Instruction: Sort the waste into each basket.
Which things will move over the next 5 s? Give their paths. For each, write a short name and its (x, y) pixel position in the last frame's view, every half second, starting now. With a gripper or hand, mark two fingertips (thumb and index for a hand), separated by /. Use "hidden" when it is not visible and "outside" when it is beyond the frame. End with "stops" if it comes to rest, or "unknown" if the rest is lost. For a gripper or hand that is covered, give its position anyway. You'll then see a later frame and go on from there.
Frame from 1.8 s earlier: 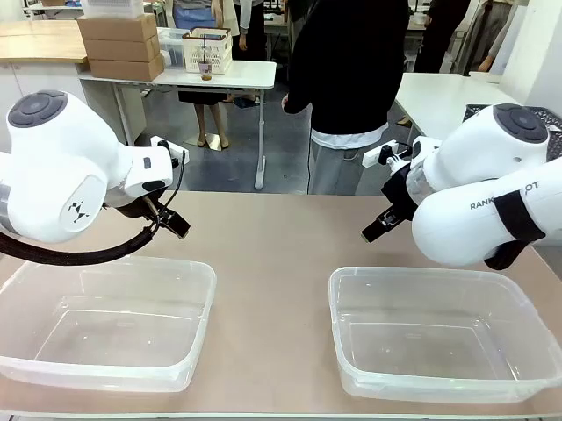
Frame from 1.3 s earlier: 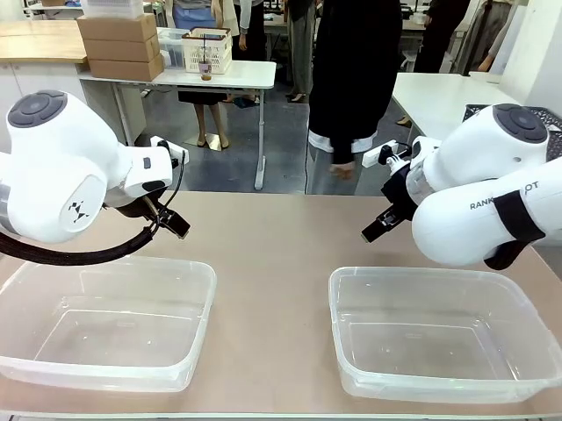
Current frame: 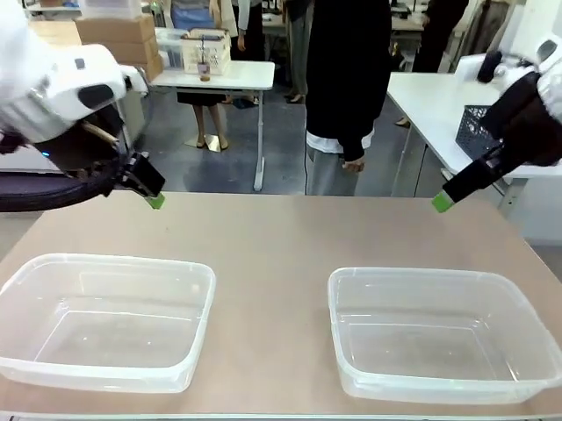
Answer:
dark gray woven basket: (515, 135) (504, 143) (494, 151) (485, 178) (479, 216) (479, 222) stops
crushed red can: hidden hidden hidden (462, 153) (462, 187) (464, 195) hidden hidden hidden hidden hidden
crushed black can: hidden hidden hidden (499, 167) (505, 211) (507, 221) (509, 222) hidden hidden hidden hidden
crushed red can: hidden hidden hidden (493, 173) (482, 214) (483, 222) (484, 223) (482, 223) hidden hidden hidden
hand on the left: (343, 167)/(351, 171) (385, 157)/(386, 165) (426, 147)/(421, 160) (437, 150)/(432, 167) (412, 158)/(408, 181) (425, 161)/(422, 185) (473, 185)/(481, 207) outside outside outside outside
hand on the right: outside outside outside (477, 141)/(494, 138) (490, 177)/(509, 176) (492, 184)/(512, 182) outside outside outside outside outside
robot's left gripper: (159, 204)/(113, 191) (72, 166)/(67, 183) outside outside outside outside outside outside outside outside (11, 299)/outside
robot's right gripper: (474, 187)/(439, 204) (518, 198)/(503, 174) outside (560, 191)/outside (541, 189)/(542, 139) (345, 194)/(305, 156) (302, 255)/(250, 236) (267, 277)/(208, 260) (229, 320)/(168, 306) (247, 313)/(189, 301) (250, 320)/(197, 309)

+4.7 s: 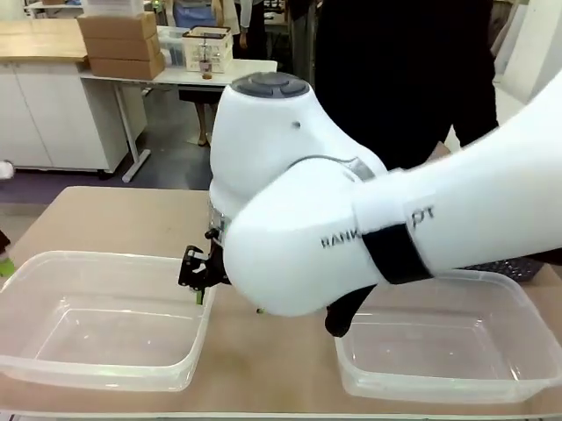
clear plastic bin: (104, 319) (100, 320) (97, 321) (97, 321) (97, 321) (96, 321) (99, 302) (117, 236) (127, 218) (172, 212) (279, 222)
crushed red can: hidden hidden hidden (471, 206) (474, 203) hidden hidden hidden (468, 187) (470, 192) (464, 189)
crushed black can: hidden hidden hidden hidden hidden hidden hidden hidden (448, 187) hidden (447, 200)
clear plastic bottle: hidden hidden hidden hidden hidden hidden (481, 232) hidden hidden hidden (493, 230)
hand on the left: outside outside (502, 200)/(492, 215) outside outside outside outside (483, 201)/(492, 220) (458, 183)/(452, 196) (482, 194)/(469, 213) outside
hand on the right: outside outside outside outside outside outside outside (450, 163)/(472, 189) (455, 179)/(479, 196) (457, 177)/(478, 193) (452, 179)/(470, 202)
robot's left gripper: (3, 276)/outside (11, 301)/outside (14, 297)/outside (13, 306)/(1, 306) (12, 312)/(8, 312) (13, 311)/(11, 312) (15, 301)/(13, 301) (36, 219)/(33, 220) (49, 196)/(47, 196) (83, 204)/(80, 205) (198, 217)/(195, 218)
robot's right gripper: (256, 312)/(200, 301) (232, 329)/(180, 317) (223, 338)/(171, 329) (202, 338)/(192, 336) (206, 338)/(189, 335) (197, 335)/(195, 334) (200, 324)/(198, 324) (234, 257)/(232, 256) (253, 233)/(250, 232) (288, 223)/(286, 223) (391, 226)/(389, 226)

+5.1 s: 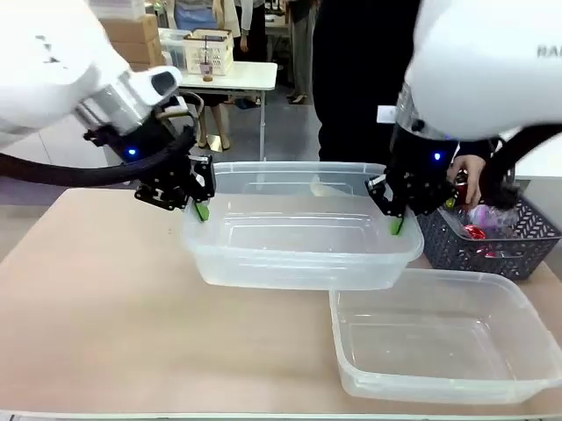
crushed red can: (462, 189) (462, 182) hidden (272, 168) (285, 210) (228, 250) (246, 248) (236, 251) (228, 253) stops
crushed black can: (447, 200) (447, 198) (450, 198) (452, 194) (464, 168) hidden (281, 105) (284, 186) (287, 251) stops
crushed red can: (479, 239) (479, 239) (479, 239) (479, 239) (479, 239) (479, 239) (479, 239) (483, 217) (467, 201) (363, 206) (306, 217)
plastic bottle with blue cap and purple label: (486, 217) (467, 209) (470, 211) (471, 211) (471, 211) (471, 211) (468, 210) (462, 202) (458, 196) stops
hand on the left: outside outside (389, 136)/(386, 153) (328, 154)/(306, 167) (305, 168)/(279, 175) (393, 125)/(393, 140) (301, 120)/(262, 147) (331, 131)/(317, 151) (348, 144)/(354, 159) (316, 164)/(313, 181) (303, 171)/(294, 185)
hand on the right: (450, 180)/(468, 204) (453, 178)/(472, 196) (456, 151)/(467, 161) (454, 163)/(464, 178) (454, 163)/(476, 170) outside (486, 207)/(496, 227) (481, 191)/(496, 212) (477, 175)/(496, 195) (476, 160)/(493, 169) (471, 149)/(484, 151)

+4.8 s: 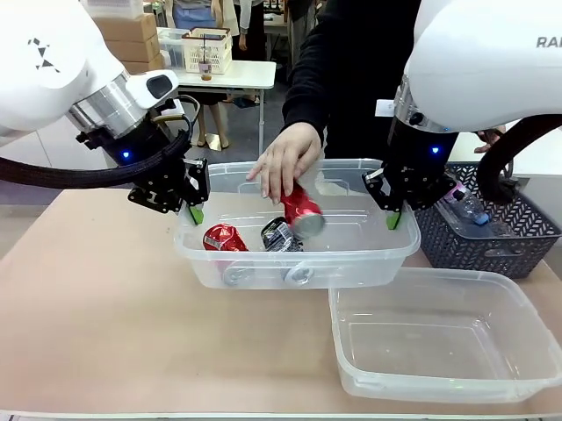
clear plastic bin: (297, 224) (297, 224) (296, 218) (294, 204) (292, 191) (292, 183) (294, 183) (293, 183) (292, 185) stops
crushed red can: (228, 253) (228, 253) (229, 246) (232, 230) (234, 214) (238, 206) stops
crushed black can: (287, 251) (280, 251) (276, 244) (277, 228) (278, 212) (280, 204) (281, 203) (280, 203) (279, 205) stops
crushed red can: (300, 209) (314, 230) (321, 237) (318, 223) (315, 209) (314, 200) (316, 199) (315, 200) (314, 202) stops
hand on the left: (297, 176)/(288, 195) (312, 163)/(303, 171) (308, 153)/(302, 160) (278, 147)/(278, 166) (248, 141)/(253, 172) (230, 141)/(242, 179) (231, 141)/(244, 178) (230, 142)/(244, 181) (233, 144)/(245, 182) (236, 144)/(246, 183) (237, 145)/(247, 184)
hand on the right: (476, 151)/(492, 153) (463, 147)/(472, 147) (441, 145)/(443, 148) (405, 145)/(399, 159) (370, 145)/(356, 171) (350, 145)/(331, 179) (351, 143)/(332, 178) (351, 143)/(331, 178) (352, 144)/(330, 179) stops
robot's left gripper: (203, 221)/(200, 222) (203, 221)/(200, 222) (203, 221)/(200, 222) (204, 209)/(201, 210) (217, 171)/(215, 172) (216, 183)/(214, 185) (217, 182)/(214, 183) (222, 179)/(207, 186) (228, 162)/(197, 173) (230, 159)/(189, 174) (230, 160)/(189, 175)
robot's right gripper: (394, 227)/(392, 227) (394, 227)/(392, 227) (394, 227)/(392, 227) (388, 216)/(386, 216) (372, 183)/(371, 184) (367, 188)/(365, 188) (368, 185)/(366, 185) (384, 181)/(352, 183) (398, 170)/(355, 170) stops

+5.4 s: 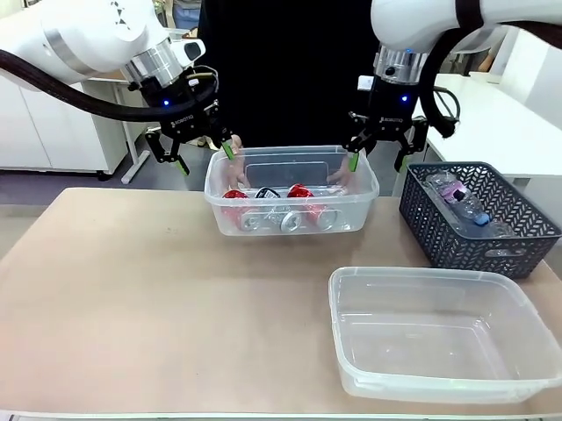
clear plastic bin: (292, 190) (282, 181) (264, 163) (208, 144) (116, 164) (79, 212) stops
crushed red can: (241, 210) (234, 200) (227, 186) hidden hidden (81, 225) stops
crushed black can: (279, 210) (269, 199) (258, 187) hidden hidden (92, 206) stops
crushed red can: (313, 206) (300, 197) (278, 177) (261, 164) hidden hidden hidden hidden hidden hidden hidden
plastic bottle with blue cap and purple label: (458, 196) (458, 196) (458, 196) (458, 196) (458, 196) (458, 196) (458, 196) (458, 196) hidden hidden (453, 209)
clear plastic bottle: (493, 230) (493, 230) (493, 230) (493, 230) (493, 230) (493, 230) (493, 230) (493, 230) hidden hidden (480, 200)
hand on the left: (237, 146)/(248, 184) (229, 140)/(239, 177) (221, 132)/(232, 167) outside outside outside outside outside outside (495, 211)/(484, 224) (448, 174)/(446, 196)
hand on the right: (356, 147)/(328, 181) (341, 141)/(317, 173) (320, 129)/(307, 168) (311, 123)/(306, 172) outside (329, 181)/(332, 190) (345, 185)/(349, 193) (361, 189)/(366, 196) (420, 152)/(426, 170) (455, 169)/(478, 188) (464, 191)/(518, 201)
robot's left gripper: (230, 159)/(189, 174) (227, 160)/(183, 174) (230, 241)/(175, 247) (248, 250)/(196, 254) (354, 297)/(300, 304) (362, 329)/(310, 329) (366, 333)/(313, 333) (368, 330)/(316, 332) (361, 332)/(326, 334) (354, 334)/(334, 335) (343, 333)/(338, 334)
robot's right gripper: (396, 173)/(352, 170) (410, 163)/(364, 161) (560, 236)/(508, 237) outside/(524, 253) outside/(553, 289) outside/(551, 308) outside/(548, 316) outside/(529, 335) outside/(527, 336) (543, 342)/(521, 341) (535, 339)/(529, 338)

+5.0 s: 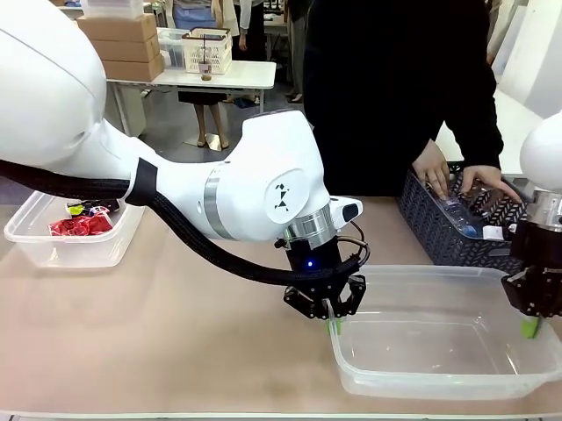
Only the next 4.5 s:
clear plastic bin: (443, 332) (446, 328) (435, 301) (386, 274) (337, 248) (307, 232) stops
plastic bottle with blue cap and purple label: (453, 209) (465, 213) (472, 215) (470, 216) (468, 217) (467, 218) (468, 214) (403, 160) (323, 163) (263, 225)
clear plastic bottle: (480, 200) (477, 196) (483, 198) (484, 208) (484, 218) (485, 225) (488, 226) hidden hidden (485, 182)
hand on the left: (448, 174)/(446, 196) (463, 186)/(469, 210) (456, 190)/(463, 213) (474, 198)/(482, 220) (493, 206)/(502, 226) (504, 210)/(514, 230) outside (372, 110)/(363, 146) (342, 127)/(332, 159) (292, 155)/(280, 179)
hand on the right: (464, 191)/(518, 201) (456, 170)/(492, 193) (458, 184)/(487, 201) outside outside outside (461, 199)/(482, 208) (461, 182)/(475, 199) (460, 172)/(471, 184) (462, 167)/(479, 170)
robot's left gripper: (343, 333)/(338, 334) (340, 330)/(338, 331) (310, 279)/(307, 280) (223, 216)/(220, 217) (194, 241)/(192, 242) (199, 236)/(196, 237) stops
robot's right gripper: (535, 339)/(529, 338) (537, 334)/(534, 334) (541, 314)/(538, 314) (458, 233)/(455, 232) (410, 227)/(407, 226) stops

